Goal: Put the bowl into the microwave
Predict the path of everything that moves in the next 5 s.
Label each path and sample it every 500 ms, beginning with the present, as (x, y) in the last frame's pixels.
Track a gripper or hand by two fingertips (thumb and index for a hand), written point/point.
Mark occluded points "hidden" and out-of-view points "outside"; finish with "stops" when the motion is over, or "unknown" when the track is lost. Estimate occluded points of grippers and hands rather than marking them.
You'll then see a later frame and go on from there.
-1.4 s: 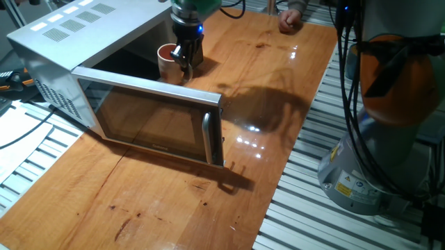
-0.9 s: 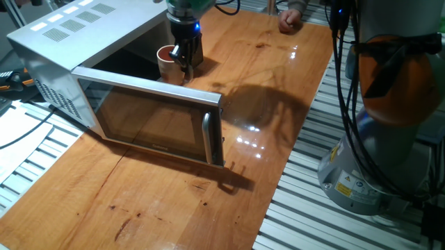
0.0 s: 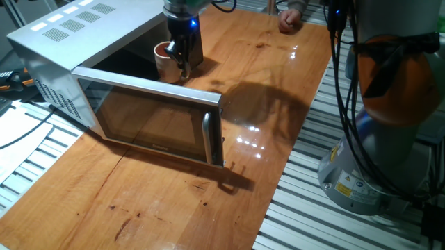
beige ceramic mug: (168, 62) (164, 60) (160, 59) (156, 57) (154, 58) (153, 60) (153, 61) (152, 61) stops
robot gripper: (182, 71)/(186, 67) (178, 69)/(182, 65) (174, 67)/(178, 64) (170, 65)/(174, 62) (167, 67)/(171, 63) (166, 68)/(170, 64) (166, 68)/(170, 64) (165, 68)/(169, 65) (164, 68)/(168, 65) stops

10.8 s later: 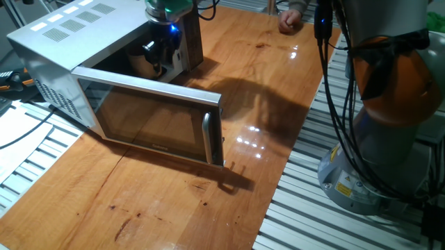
robot gripper: (158, 72)/(171, 62) (160, 70)/(173, 61) (164, 69)/(177, 60) (168, 69)/(181, 60) (170, 69)/(183, 60) (170, 69)/(183, 60) (170, 69)/(183, 59) (170, 68)/(185, 58) (172, 68)/(188, 57) (188, 67)/(202, 56) (193, 63)/(203, 53)

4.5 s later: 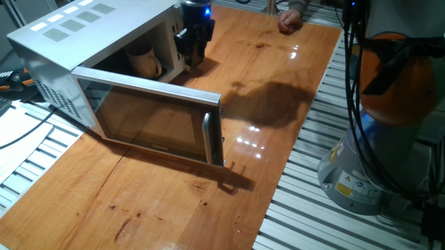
robot gripper: (188, 67)/(202, 56) (193, 63)/(203, 53) (195, 60)/(203, 51) (195, 57)/(203, 48) (195, 56)/(203, 47) (200, 62)/(204, 57) (202, 62)/(205, 57) (202, 62)/(206, 58) (202, 62)/(205, 58) (199, 56)/(202, 52) (196, 59)/(200, 55)
human hand on the left: (286, 24)/(290, 30) (286, 24)/(290, 30) (284, 21)/(285, 25) (279, 12)/(272, 15) outside (286, 26)/(287, 36) (289, 14)/(288, 23) outside outside outside outside

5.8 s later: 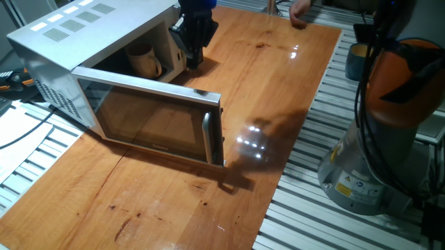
silver-framed microwave door: (154, 116) (154, 116) (154, 116) (154, 116) (154, 116) (154, 116) (154, 116) (155, 114) (156, 109) (157, 102) (156, 95)
robot gripper: (192, 68)/(195, 65) (193, 69)/(197, 65) (193, 69)/(197, 65) (190, 80)/(194, 76) (185, 90)/(189, 87) (175, 97)/(179, 95) (168, 100)/(173, 98) (165, 98)/(169, 96) (164, 91)/(168, 89) (165, 85)/(170, 82) (168, 82)/(172, 79)
human hand on the left: (297, 17)/(300, 24) (296, 18)/(302, 24) (296, 18)/(302, 24) (295, 18)/(301, 24) (295, 18)/(300, 24) outside (296, 17)/(292, 22) (295, 17)/(292, 22) (294, 17)/(290, 21) (294, 17)/(290, 22) (294, 18)/(294, 24)

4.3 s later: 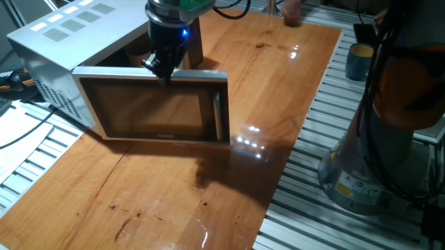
silver-framed microwave door: (157, 106) (157, 97) (155, 91) (152, 85) (150, 82) (149, 81) (147, 79) (145, 77) (142, 74) stops
robot gripper: (164, 87)/(168, 84) (168, 83)/(172, 80) (167, 82)/(171, 79) (167, 82)/(171, 79) (166, 76)/(171, 73) (164, 61)/(168, 59) (161, 47)/(165, 44) (161, 44)/(165, 42) (159, 43)/(163, 41) stops
human hand on the left: (294, 17)/(288, 20) (294, 18)/(293, 24) (294, 18)/(295, 24) (294, 18)/(296, 24) stops

